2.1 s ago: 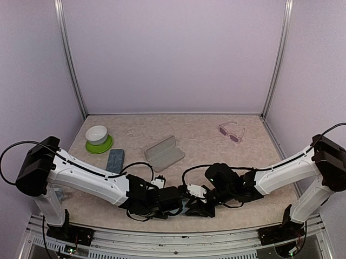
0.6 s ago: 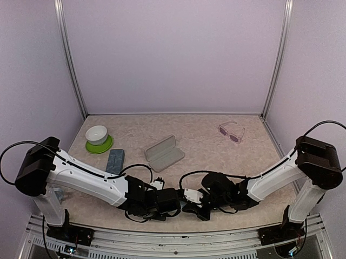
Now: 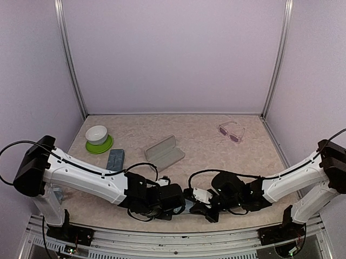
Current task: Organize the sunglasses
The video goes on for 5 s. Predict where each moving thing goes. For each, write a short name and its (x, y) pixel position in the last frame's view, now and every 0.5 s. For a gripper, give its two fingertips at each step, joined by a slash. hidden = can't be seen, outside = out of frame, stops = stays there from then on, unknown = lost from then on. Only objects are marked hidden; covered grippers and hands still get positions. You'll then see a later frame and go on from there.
light blue cleaning cloth: (181, 206) (181, 206) (181, 206) (179, 203) (178, 201) (178, 200) (178, 200) (179, 199) (181, 199) stops
robot's left gripper: (165, 211)/(165, 211) (166, 213)/(166, 213) (164, 210)/(164, 210) (162, 205)/(162, 205) (162, 202)/(163, 202) (163, 198)/(163, 198) (161, 197)/(163, 197) (150, 193)/(159, 194) (161, 201)/(167, 203) (160, 202)/(166, 204) (167, 205)/(167, 206)
robot's right gripper: (191, 212)/(191, 212) (195, 214)/(195, 214) (192, 210)/(192, 210) (190, 204)/(190, 204) (191, 197)/(191, 197) stops

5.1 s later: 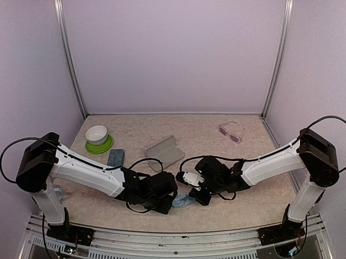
robot's left gripper: (167, 205)/(168, 206) (163, 208)/(163, 208) (159, 208)/(165, 209) (156, 189)/(164, 190) (163, 196)/(169, 198) (166, 197)/(172, 198) (168, 194)/(176, 196) (171, 195)/(177, 196) (174, 195)/(176, 196) stops
robot's right gripper: (190, 195)/(190, 195) (190, 194)/(190, 194) (192, 193)/(192, 193) (194, 195)/(194, 195) (194, 201)/(194, 201) (195, 204)/(195, 204) (195, 205)/(195, 205) (195, 206)/(195, 206) (195, 206)/(195, 206) (195, 205)/(195, 205) (196, 203)/(196, 203)

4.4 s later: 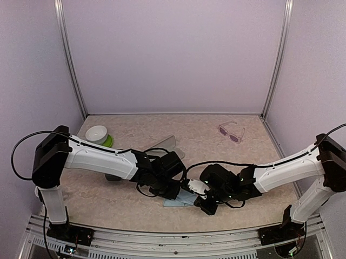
light blue cleaning cloth: (181, 199) (181, 200) (183, 205) (187, 212) (189, 214) (190, 214) (191, 214) stops
robot's left gripper: (173, 195)/(175, 195) (173, 195)/(176, 196) (173, 195)/(180, 197) (180, 200)/(185, 201) (183, 202)/(188, 204) (183, 203)/(189, 205) (183, 207)/(188, 209) (177, 202)/(185, 203) (170, 205)/(177, 207) (172, 206)/(177, 208) (175, 207)/(175, 207)
robot's right gripper: (195, 205)/(195, 205) (196, 204)/(196, 204) (197, 212)/(197, 212) (203, 223)/(203, 223) (206, 225)/(206, 225) (207, 225)/(207, 225) (208, 224)/(208, 224) (202, 219)/(206, 208) (201, 208)/(208, 198) (201, 205)/(207, 197) (202, 197)/(209, 191)

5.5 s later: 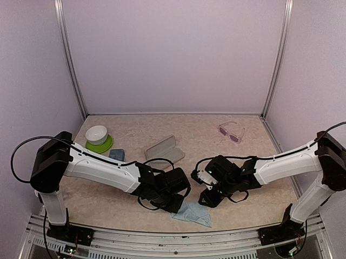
light blue cleaning cloth: (193, 213) (193, 213) (193, 213) (195, 195) (202, 174) (197, 169) (194, 174) (191, 173) stops
robot's left gripper: (175, 207)/(175, 207) (176, 208)/(176, 208) (175, 206)/(176, 207) (177, 185)/(177, 185) (170, 160)/(170, 161) (168, 152)/(173, 154) (168, 166)/(175, 171) (178, 168)/(186, 174) (178, 172)/(187, 177) (175, 170)/(186, 174) (174, 169)/(184, 171)
robot's right gripper: (200, 202)/(204, 198) (198, 203)/(200, 201) (199, 203)/(199, 203) (197, 180)/(197, 180) (200, 160)/(200, 160) (197, 154)/(197, 154) (191, 159)/(191, 159) (187, 158)/(187, 158) stops

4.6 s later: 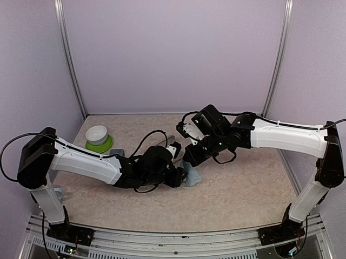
light blue cleaning cloth: (191, 174) (189, 175) (188, 175) (189, 177) (191, 183) (194, 196) (189, 196) (185, 185) (183, 171) (190, 183) (192, 190)
robot's left gripper: (175, 170)/(187, 174) (173, 170)/(183, 172) (172, 174)/(175, 174) (173, 175)/(173, 175) (181, 180)/(181, 180) (183, 207)/(183, 207) (177, 201)/(177, 201) (172, 173)/(172, 174) (170, 168)/(170, 168) (175, 189)/(175, 189) (179, 204)/(179, 204)
robot's right gripper: (185, 159)/(185, 159) (186, 160)/(186, 160) (186, 161)/(186, 161) (188, 164)/(188, 164) (197, 173)/(197, 173) (203, 183)/(203, 183) (201, 187)/(201, 187) (195, 164)/(195, 164) (195, 163)/(195, 163) (201, 179)/(201, 179) (204, 187)/(204, 187)

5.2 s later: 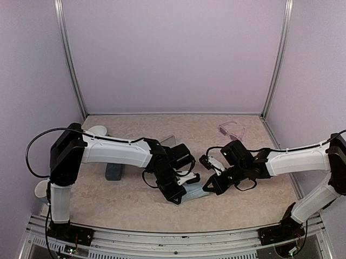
light blue cleaning cloth: (193, 192) (190, 194) (191, 193) (190, 192) (190, 188) (188, 189) stops
robot's left gripper: (178, 203)/(178, 203) (176, 198)/(176, 199) (177, 196)/(177, 196) (176, 197)/(176, 197) (172, 196)/(173, 198) (168, 195)/(171, 197) (166, 183)/(169, 185) (176, 184)/(179, 185) (176, 184)/(179, 185) (176, 187)/(179, 188) (178, 188)/(179, 189)
robot's right gripper: (204, 188)/(204, 188) (202, 186)/(202, 186) (203, 184)/(203, 184) (203, 185)/(203, 185) (204, 185)/(204, 185) (203, 186)/(203, 186) (200, 188)/(204, 185) (204, 182)/(210, 177) (206, 185)/(212, 181) stops

